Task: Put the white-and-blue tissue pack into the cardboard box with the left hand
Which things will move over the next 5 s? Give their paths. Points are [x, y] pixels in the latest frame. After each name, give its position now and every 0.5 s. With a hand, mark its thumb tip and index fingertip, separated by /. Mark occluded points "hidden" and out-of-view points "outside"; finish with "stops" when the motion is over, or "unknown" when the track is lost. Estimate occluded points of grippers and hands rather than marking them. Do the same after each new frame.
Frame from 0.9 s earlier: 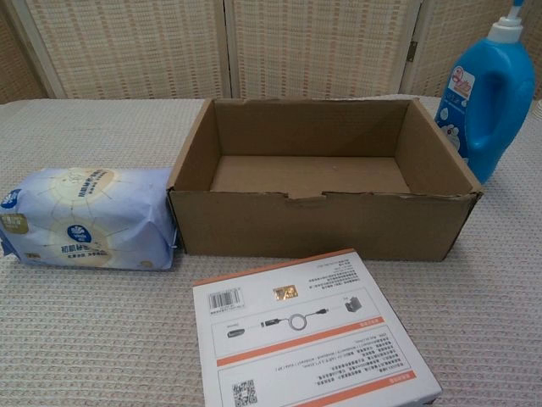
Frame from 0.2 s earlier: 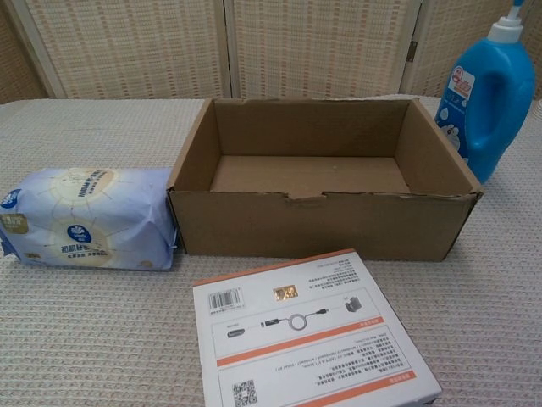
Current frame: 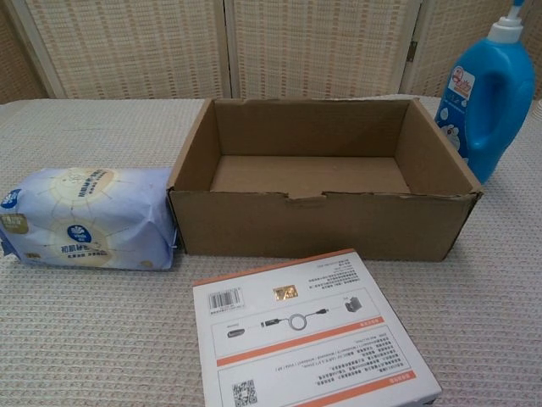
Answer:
white-and-blue tissue pack: [91, 218] [91, 218] [91, 218] [91, 218] [91, 218] [90, 216] [65, 186] [33, 78] [173, 17] [292, 44] [329, 86]
left robot hand: outside [0, 195]/[24, 120] [14, 222]/[59, 144] [41, 232]/[95, 157] [59, 233]/[111, 166] [65, 231]/[106, 171] [46, 199]/[76, 140] [25, 92]/[40, 41] [149, 27]/[171, 0] [258, 60]/[271, 6] [296, 113]/[311, 35]

